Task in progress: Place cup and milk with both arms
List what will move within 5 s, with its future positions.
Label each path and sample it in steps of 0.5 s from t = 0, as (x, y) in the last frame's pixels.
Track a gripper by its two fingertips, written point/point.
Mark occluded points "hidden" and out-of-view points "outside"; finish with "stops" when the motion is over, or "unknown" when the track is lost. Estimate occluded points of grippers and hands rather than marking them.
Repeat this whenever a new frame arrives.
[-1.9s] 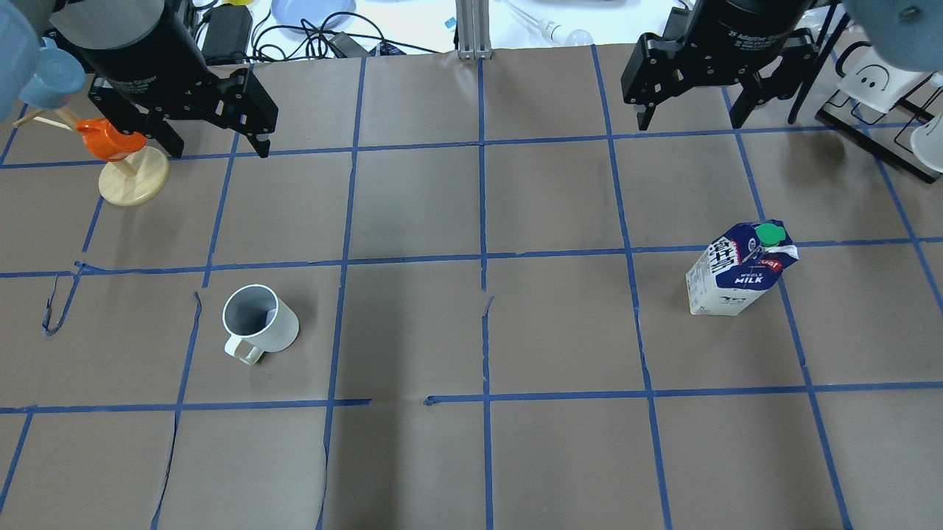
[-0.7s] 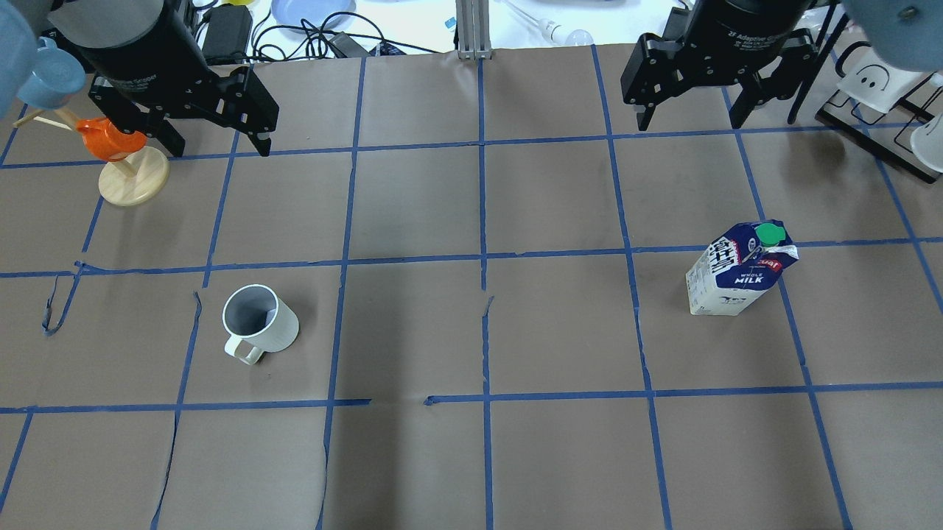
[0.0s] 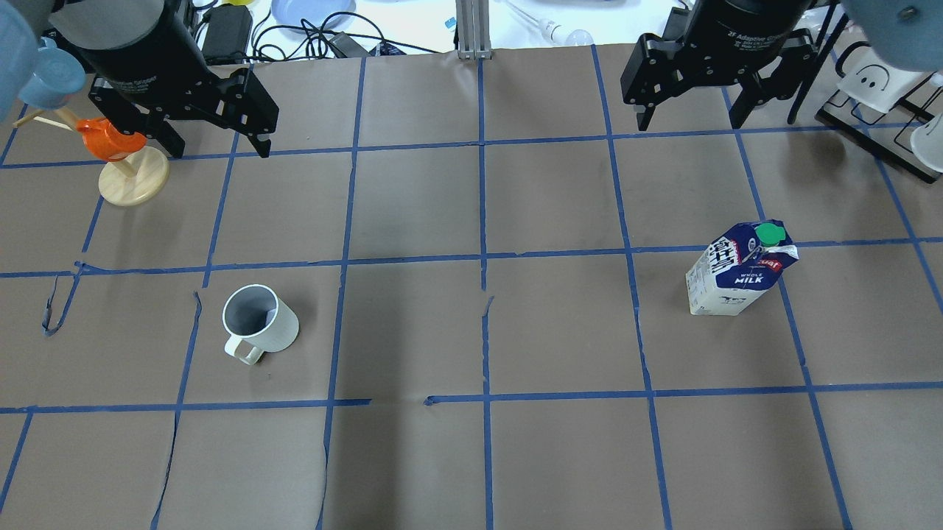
white mug: (261, 322) (261, 322) (261, 322) (261, 322) (261, 322) (261, 322) (261, 322) (265, 317) (291, 302) (402, 312) (471, 321)
robot's left gripper: (184, 152)/(263, 150) (183, 153)/(262, 151) (183, 156)/(262, 155) (173, 178)/(243, 177) (179, 232)/(238, 235) (186, 275)/(241, 278) (205, 302)/(245, 303) (233, 307)/(237, 307) (290, 266)/(292, 265) (414, 287)/(416, 287) (445, 323)/(448, 323)

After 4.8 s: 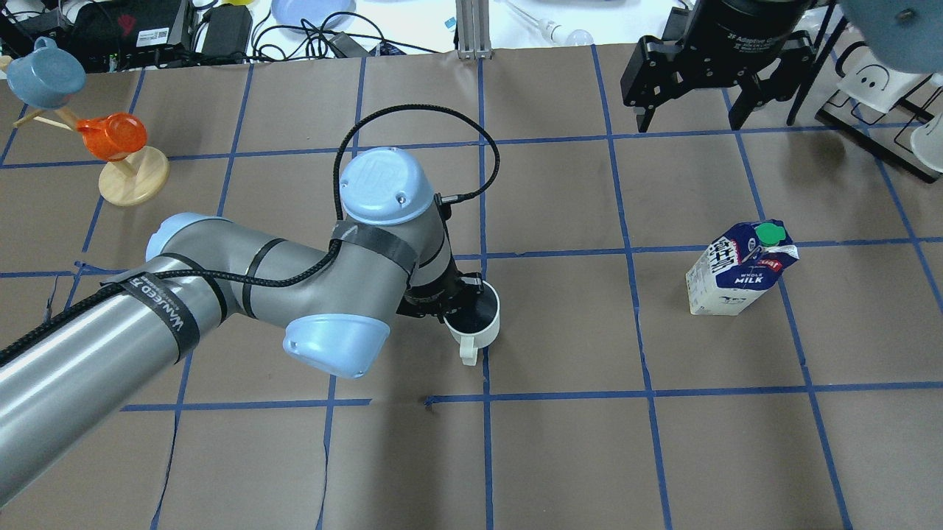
blue and white milk carton: (738, 269) (738, 269) (738, 269) (738, 269) (738, 269) (737, 267) (737, 266) (696, 270) (627, 279) (558, 288) (544, 302)
robot's left gripper: (442, 313)/(444, 313) (440, 319)/(454, 316) (354, 246)/(413, 234) (203, 153)/(276, 153) (153, 132)/(229, 135) (165, 140)/(240, 140) (176, 153)/(250, 153) stops
robot's right gripper: (646, 123)/(731, 122) (646, 123)/(731, 122) (653, 118)/(736, 118) (709, 129)/(788, 129) (740, 198)/(810, 196) (733, 238)/(796, 239) (749, 244)/(778, 245) (737, 227)/(766, 227) (636, 234)/(665, 235) (555, 262)/(584, 263) (538, 279)/(566, 280)

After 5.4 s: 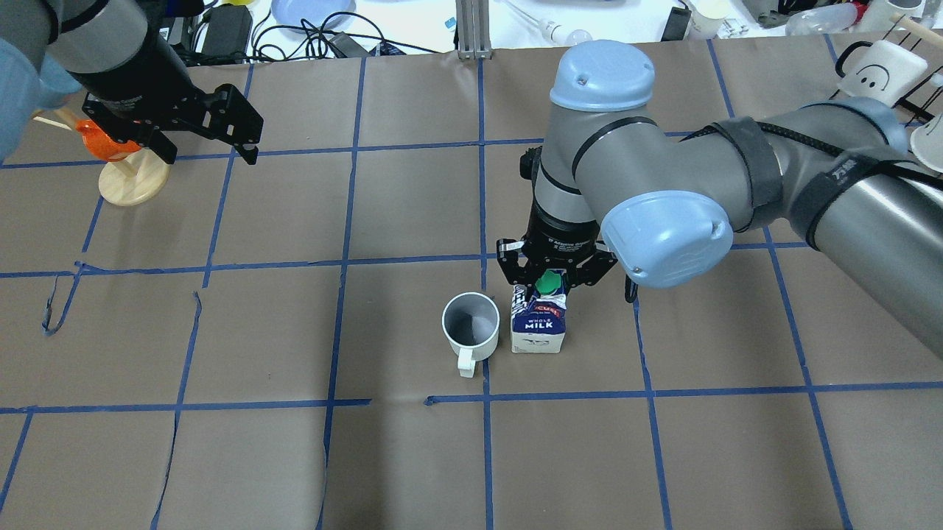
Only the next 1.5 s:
robot's right gripper: (535, 286)/(563, 288) (531, 262)/(589, 262) (572, 174)/(650, 174) (627, 126)/(711, 133)

